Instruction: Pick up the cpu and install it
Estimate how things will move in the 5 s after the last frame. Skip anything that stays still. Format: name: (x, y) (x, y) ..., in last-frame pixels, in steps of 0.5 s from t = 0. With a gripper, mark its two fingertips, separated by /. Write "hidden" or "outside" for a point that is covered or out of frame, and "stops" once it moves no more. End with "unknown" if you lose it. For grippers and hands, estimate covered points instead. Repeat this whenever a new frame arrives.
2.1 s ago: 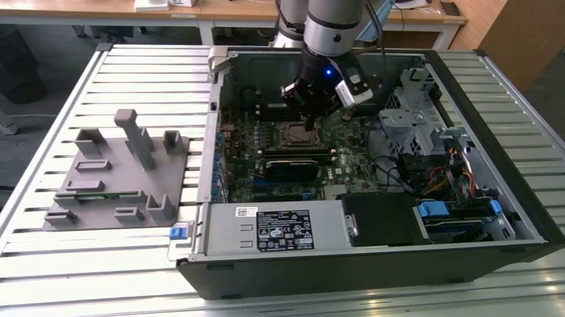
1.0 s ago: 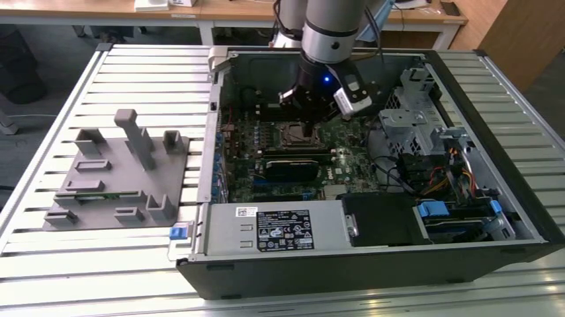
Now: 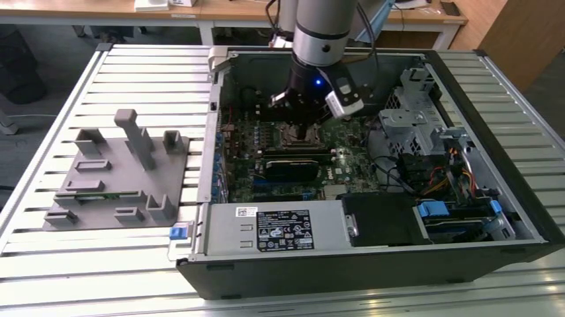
metal CPU socket lever: (307, 137) (306, 137) (305, 138) (303, 139) (302, 141) (301, 142) (300, 143) stops
gripper: (300, 139)/(299, 139) (299, 141)/(298, 141) (297, 142)/(295, 142) (293, 142)/(292, 142) (292, 144)/(291, 144) (292, 146)/(291, 146) (292, 145)/(291, 145) (291, 146)/(290, 146) stops

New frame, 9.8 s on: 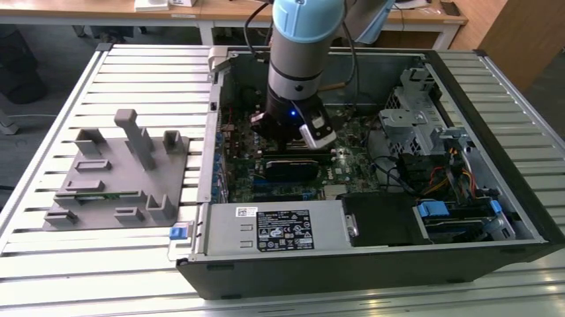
gripper: (281, 149)/(280, 149) (280, 148)/(279, 148) (280, 148)/(279, 148) (280, 147)/(279, 147) (279, 147)/(278, 147) (279, 147)/(277, 147) (278, 147)/(277, 147) (278, 145)/(277, 145) (279, 143)/(278, 143) (279, 140)/(278, 140) (279, 135)/(278, 135)

